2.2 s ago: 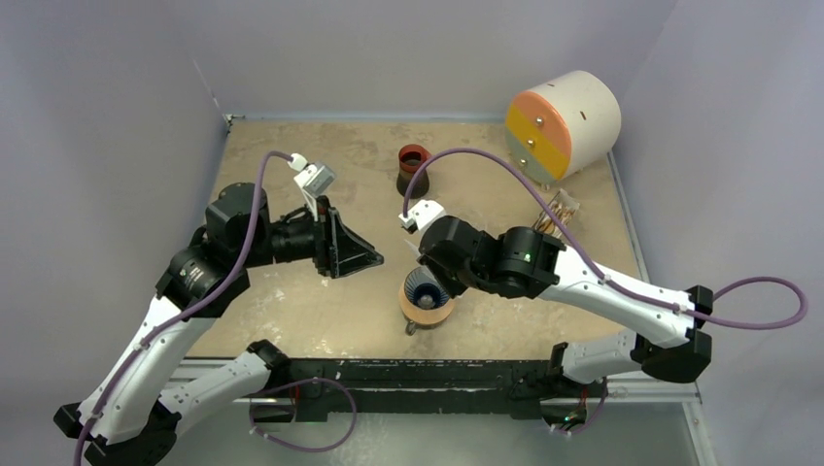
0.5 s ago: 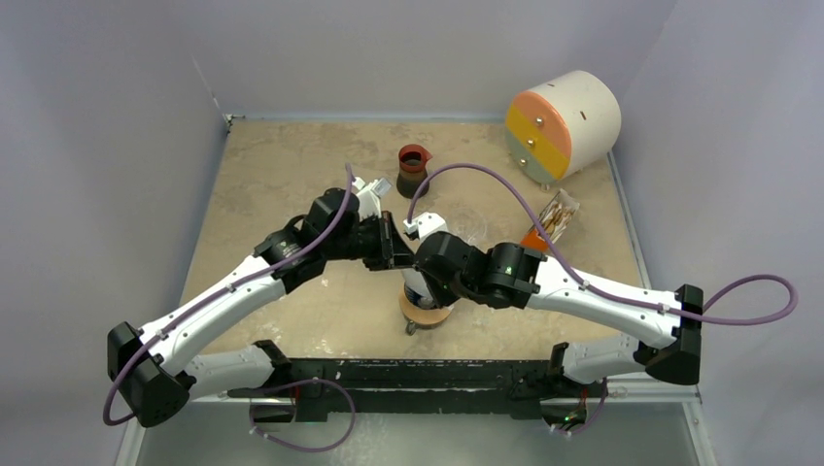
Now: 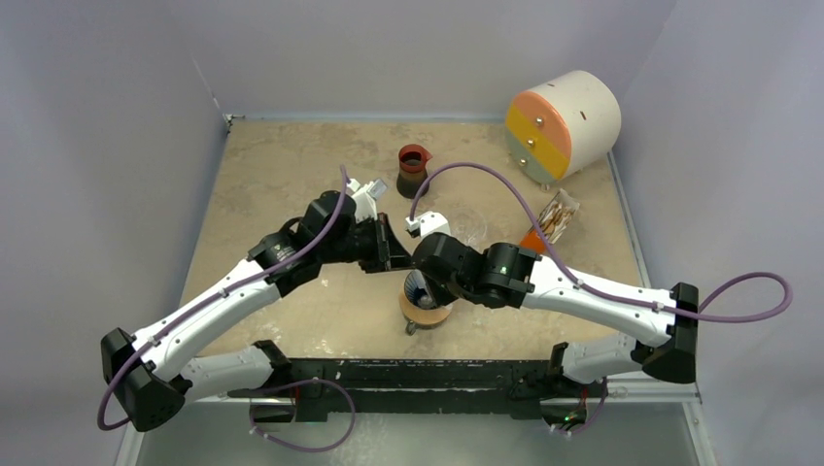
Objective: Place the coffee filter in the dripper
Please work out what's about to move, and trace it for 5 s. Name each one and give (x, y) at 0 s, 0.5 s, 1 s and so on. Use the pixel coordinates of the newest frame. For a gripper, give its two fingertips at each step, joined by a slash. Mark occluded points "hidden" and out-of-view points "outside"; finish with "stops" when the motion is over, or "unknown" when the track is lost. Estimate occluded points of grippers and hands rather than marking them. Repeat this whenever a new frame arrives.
white paper coffee filter: (421, 274) (421, 273) (421, 274) (421, 278) (422, 281) (422, 284) stops
robot's left gripper: (416, 264)/(417, 264) (417, 267)/(418, 267) (421, 274)/(422, 274) (422, 273)/(423, 273) (422, 282)/(423, 282) (421, 286)/(423, 286) (426, 285)/(428, 285) stops
robot's right gripper: (433, 287)/(433, 287) (431, 288)/(431, 288) (430, 286)/(430, 286) (429, 288)/(429, 288) (433, 283)/(433, 283) (430, 290)/(430, 290) (428, 293)/(428, 293) (431, 290)/(433, 290) (442, 285)/(452, 283) (471, 284)/(481, 284) (477, 287)/(487, 287)

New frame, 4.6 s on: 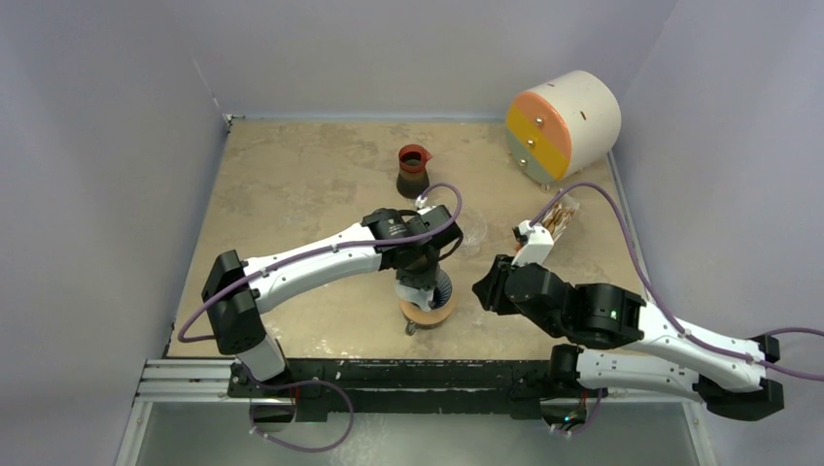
robot's right gripper: (474, 286)/(484, 285) (477, 287)/(487, 287) (481, 286)/(493, 286) (469, 285)/(482, 284) (448, 280)/(460, 278) (440, 278)/(452, 277) (438, 275)/(444, 274) (440, 274)/(440, 274) stops

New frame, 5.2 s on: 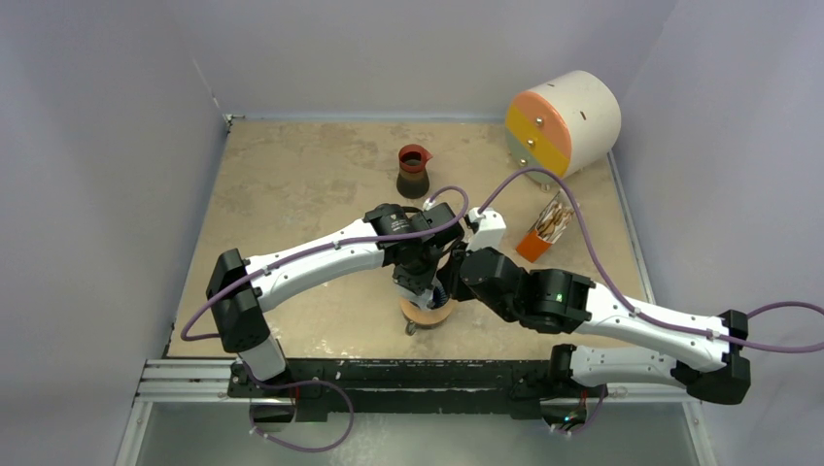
robot's left gripper: (419, 292)/(421, 292) (419, 292)/(421, 293) (418, 296)/(419, 297) (424, 293)/(427, 294) (429, 294)/(433, 295) stops
robot's right gripper: (438, 272)/(445, 271) (433, 273)/(441, 272) (433, 276)/(437, 275) (438, 277)/(438, 277) (443, 276)/(443, 276) (446, 277)/(446, 277) (445, 278)/(445, 278) (444, 278)/(447, 278) (452, 277)/(462, 276) (460, 277)/(470, 277) (460, 278)/(471, 278)

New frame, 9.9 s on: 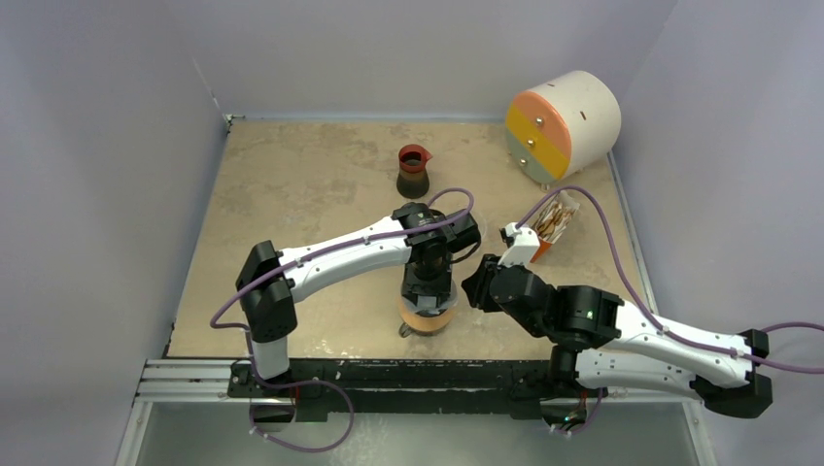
robot's left gripper: (419, 303)/(437, 305) (429, 303)/(431, 303) (429, 298)/(431, 298) (430, 282)/(431, 283) (381, 254)/(382, 254) (341, 254)/(343, 254) stops
robot's right gripper: (463, 282)/(473, 281) (463, 282)/(473, 281) (464, 282)/(474, 281) (469, 281)/(479, 281) (450, 269)/(450, 269) (422, 286)/(422, 286) (424, 292)/(424, 292) (423, 293)/(423, 293) (423, 300)/(423, 300) (418, 303)/(430, 298) (416, 300)/(432, 293)

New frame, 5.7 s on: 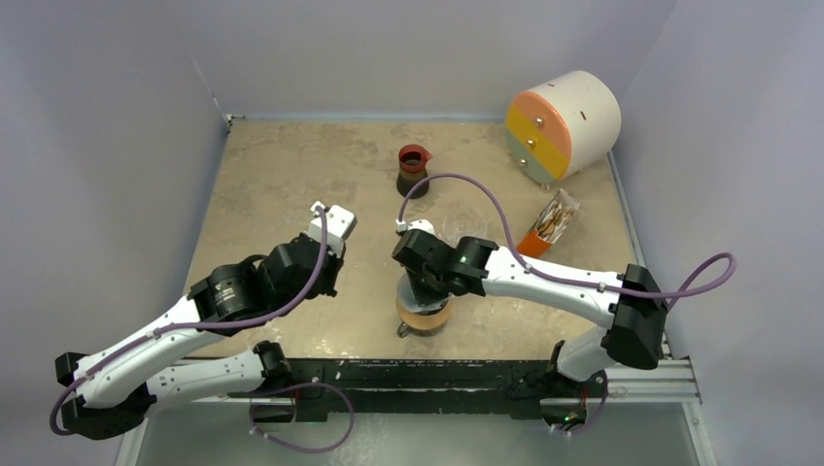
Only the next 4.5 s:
white paper coffee filter: (424, 292) (424, 291) (425, 289) (426, 287) (426, 287) (426, 287) (426, 287) (424, 284) (414, 271) (406, 260)
dripper with wooden collar on glass server: (424, 304) (424, 304) (424, 304) (424, 304) (424, 304) (424, 304) (424, 304) (422, 301) (414, 288) (406, 277)
robot's right gripper: (421, 296)/(421, 296) (420, 291)/(420, 291) (426, 285)/(426, 285) (452, 288)/(452, 288) (473, 324)/(473, 324) (460, 343)/(460, 343) (441, 337)/(441, 337) (429, 329)/(429, 329) (417, 319)/(417, 319) (391, 307)/(391, 307)

